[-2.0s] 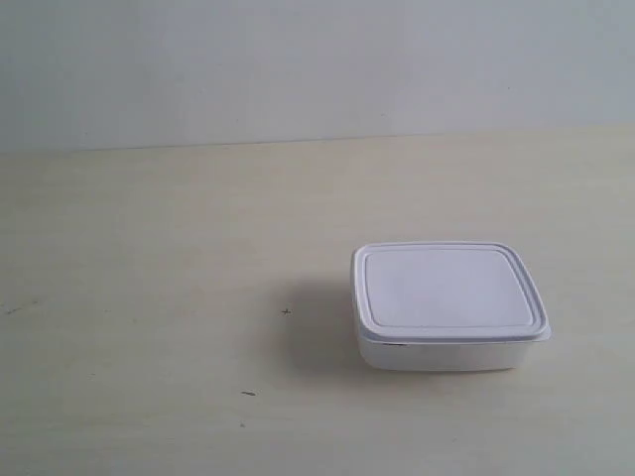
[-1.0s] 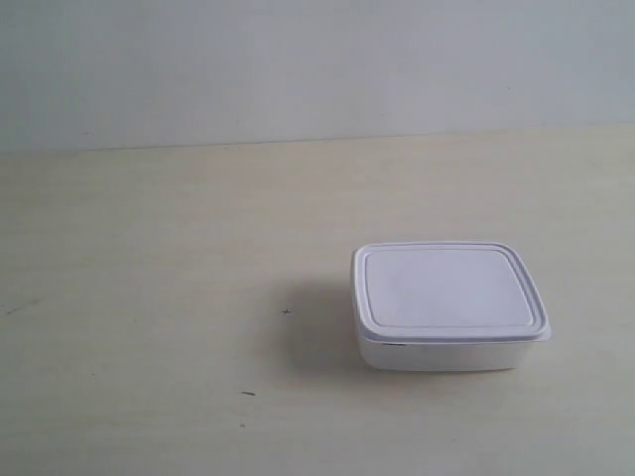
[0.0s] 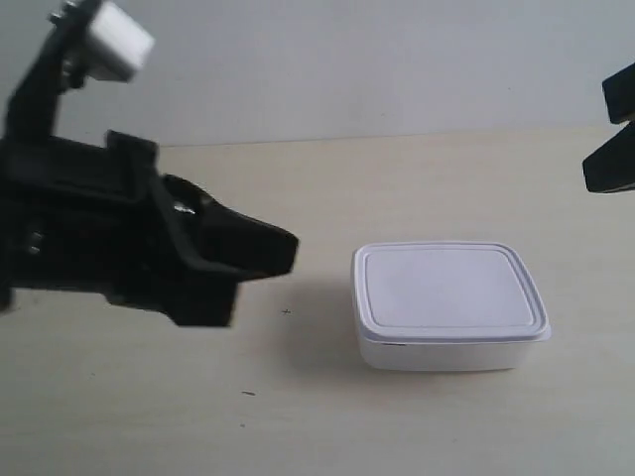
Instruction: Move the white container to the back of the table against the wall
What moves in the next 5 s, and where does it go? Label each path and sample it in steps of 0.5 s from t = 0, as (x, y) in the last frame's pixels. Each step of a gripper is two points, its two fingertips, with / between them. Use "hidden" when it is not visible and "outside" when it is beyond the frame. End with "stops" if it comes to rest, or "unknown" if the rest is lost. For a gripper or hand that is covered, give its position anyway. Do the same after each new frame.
white lidded container: (449, 305) (449, 305) (449, 305) (448, 304) (445, 297) (443, 289) (439, 278) (432, 258) (423, 240) (414, 222) (404, 201)
robot's left gripper: (297, 253)/(298, 254) (388, 363)/(389, 363) (400, 383)/(400, 384) (434, 415)/(435, 415) (432, 389)/(433, 389) (406, 356)/(406, 356) (386, 337)/(387, 338) (376, 304)/(377, 305) (384, 281)/(385, 281) (366, 268)/(367, 268) (368, 241)/(368, 241)
robot's right gripper: (587, 179)/(588, 179) (508, 324)/(509, 324) (503, 387)/(504, 387) (511, 379)/(512, 379) (505, 370)/(506, 370) (489, 362)/(490, 362) (474, 337)/(475, 337) (475, 305)/(476, 305) (466, 279)/(467, 279) (444, 263)/(445, 263) (424, 235)/(425, 235)

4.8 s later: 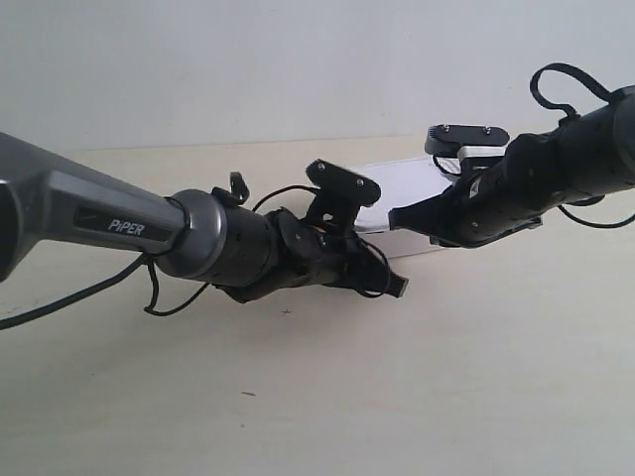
white lidded container: (407, 206) (399, 193) (390, 178) (385, 171) (381, 160) (378, 149) (376, 142) stops
robot's left gripper: (365, 258)/(365, 259) (376, 227)/(377, 228) (363, 219)/(363, 220) (358, 202)/(358, 202) (359, 202)/(360, 202) (361, 204)/(361, 205) (344, 198)/(345, 198) stops
robot's right gripper: (430, 240)/(431, 240) (419, 227)/(420, 227) (406, 210)/(407, 210) (398, 209)/(399, 209) (390, 186)/(391, 186) (378, 174)/(378, 174) (374, 164)/(374, 164) (373, 161)/(374, 161) (383, 161)/(384, 161) (387, 162)/(388, 162) (385, 174)/(386, 174)

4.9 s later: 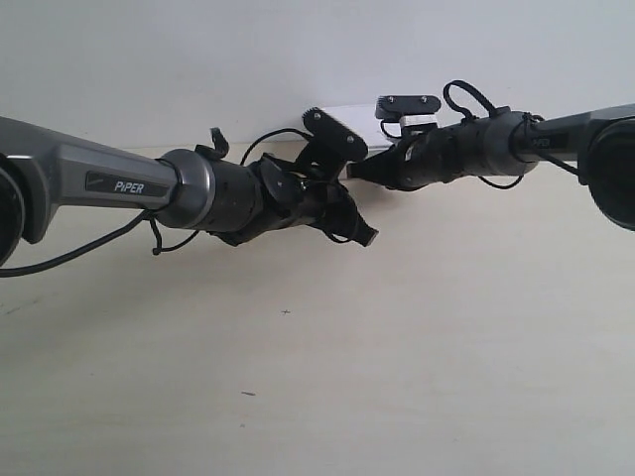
robot's left gripper: (345, 198)/(345, 198) (348, 204)/(348, 204) (320, 174)/(320, 174) (181, 65)/(182, 65) outside outside outside outside outside outside outside
robot's right gripper: (385, 174)/(386, 174) (392, 168)/(393, 168) (391, 149)/(391, 149) (413, 32)/(414, 32) outside outside outside outside outside outside outside

